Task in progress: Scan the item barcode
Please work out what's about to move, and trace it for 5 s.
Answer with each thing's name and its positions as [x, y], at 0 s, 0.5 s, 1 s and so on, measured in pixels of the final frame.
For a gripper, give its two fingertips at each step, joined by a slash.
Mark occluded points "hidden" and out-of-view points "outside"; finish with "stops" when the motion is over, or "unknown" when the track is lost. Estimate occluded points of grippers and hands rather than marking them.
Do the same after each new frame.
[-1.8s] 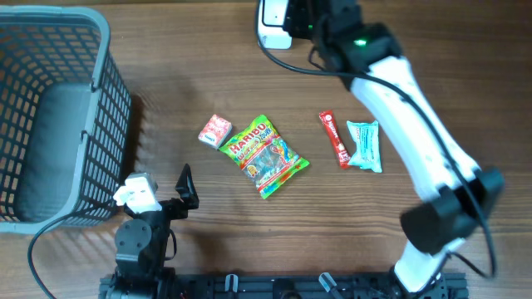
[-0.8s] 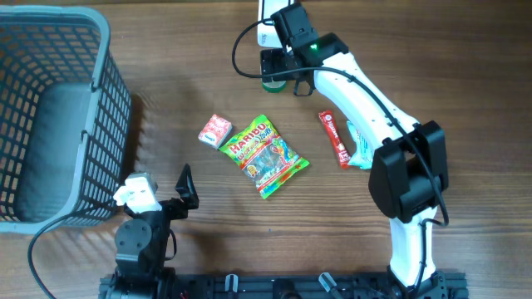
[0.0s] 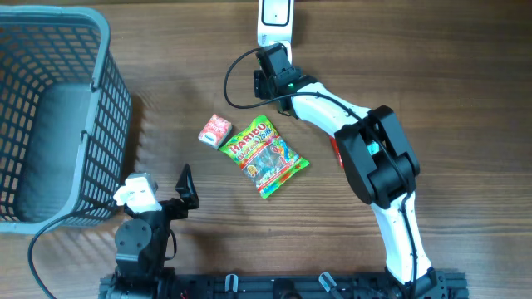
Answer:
green-lidded jar: hidden hidden [270, 108] [258, 97] [288, 115] [307, 121] [307, 111] [307, 110] [296, 115] hidden [293, 109]
robot's right gripper: [261, 78]/[287, 76] [265, 68]/[288, 67] [271, 116]/[292, 110] [256, 114]/[247, 95] [294, 126]/[316, 125] [296, 130]/[329, 134] [300, 108]/[337, 107] [316, 95]/[328, 97] [320, 111]/[328, 112] [296, 114]/[314, 108] [284, 122]/[314, 102]

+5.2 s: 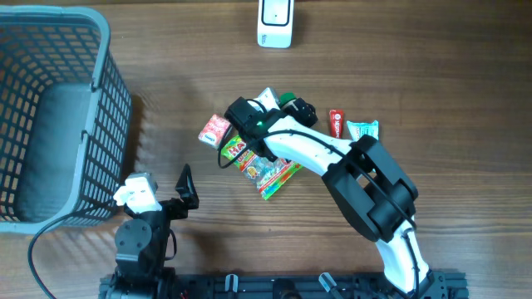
green-lidded jar: [293, 109] [292, 110] [290, 111] [288, 112] [291, 107] [294, 102] [293, 100] hidden hidden [285, 101] hidden
robot's right gripper: [289, 128]/[313, 108] [310, 109]/[336, 93] [267, 98]/[298, 124] [257, 115]/[294, 104] [284, 114]/[305, 85] [285, 99]/[313, 77] [277, 105]/[315, 114] [273, 95]/[311, 99] [272, 101]/[310, 105] stops

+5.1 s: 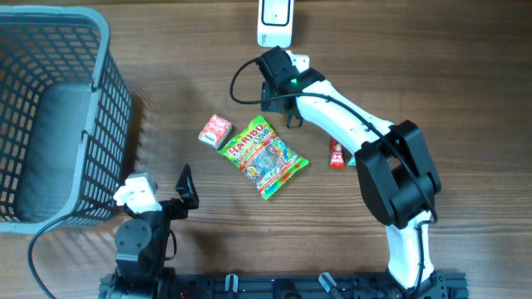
robot's right gripper: [275, 97]/[312, 100] [274, 103]/[310, 104] [274, 103]/[304, 103] [247, 68]/[273, 76] [252, 9]/[253, 35] outside/[257, 9] outside outside/[431, 9] outside [418, 70]/[434, 83] [340, 145]/[371, 142]

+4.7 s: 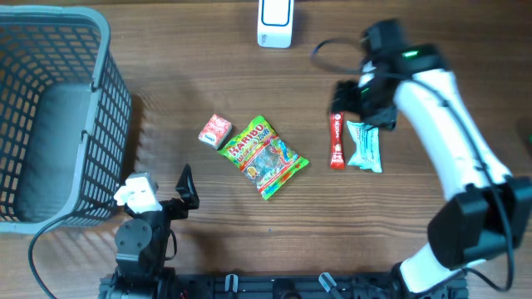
teal packet: [364, 146] [364, 146] [364, 149] [322, 129] [277, 86] [274, 25] [270, 13] [390, 47] [493, 97] [508, 114] [508, 114]
red stick sachet: [337, 139] [337, 139] [336, 139] [316, 142] [298, 142] stops
robot's right gripper: [332, 113]/[369, 123] [356, 136]/[380, 136] [354, 147]/[372, 151] [366, 139]/[368, 140] [268, 110]/[267, 108] [269, 7]/[271, 6] outside [348, 9]/[351, 8] [483, 72]/[524, 88] [267, 151]/[298, 138] [257, 166]/[281, 147]

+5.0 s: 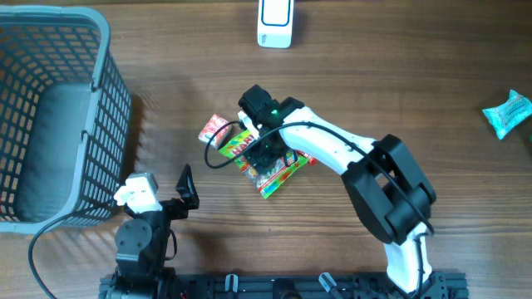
teal packet: [508, 114] [508, 114] [508, 114] [508, 114] [517, 124] [527, 138] stops
green Haribo bag: [263, 157] [255, 124] [272, 27] [325, 22] [414, 59] [500, 105] stops
red stick sachet: [295, 141] [295, 141] [295, 141] [295, 141] [295, 141] [295, 141] [285, 140] [265, 137] [257, 121] [268, 86] [287, 44]
robot's right gripper: [257, 166]/[281, 147] [252, 130]/[253, 131] [286, 30]/[287, 30] outside [490, 81]/[491, 82] [358, 64]/[396, 69] [277, 152]/[300, 129] [263, 136]/[264, 136] [248, 134]/[249, 134] [285, 18]/[286, 18] outside

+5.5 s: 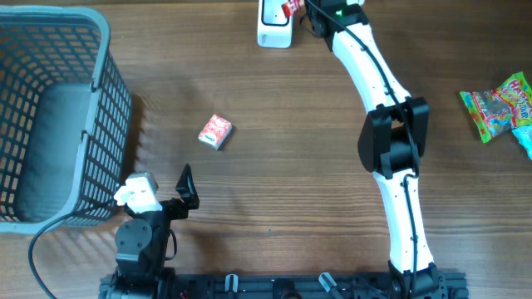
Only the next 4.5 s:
red stick sachet: [306, 2] [294, 11] [292, 19] [349, 50] [446, 97] [457, 96] stops
small red and white pack: [215, 131] [215, 131] [215, 131] [215, 131] [215, 131] [215, 131] [215, 131] [223, 133] [255, 105] [248, 17]
robot's right gripper: outside [297, 2]/[298, 3] [297, 14]/[297, 15] [291, 56]/[291, 57] [471, 78]/[472, 80] [300, 70]/[337, 80] [211, 129]/[228, 112] [223, 125]/[223, 124] [261, 93]/[261, 92] [255, 25]/[255, 26]

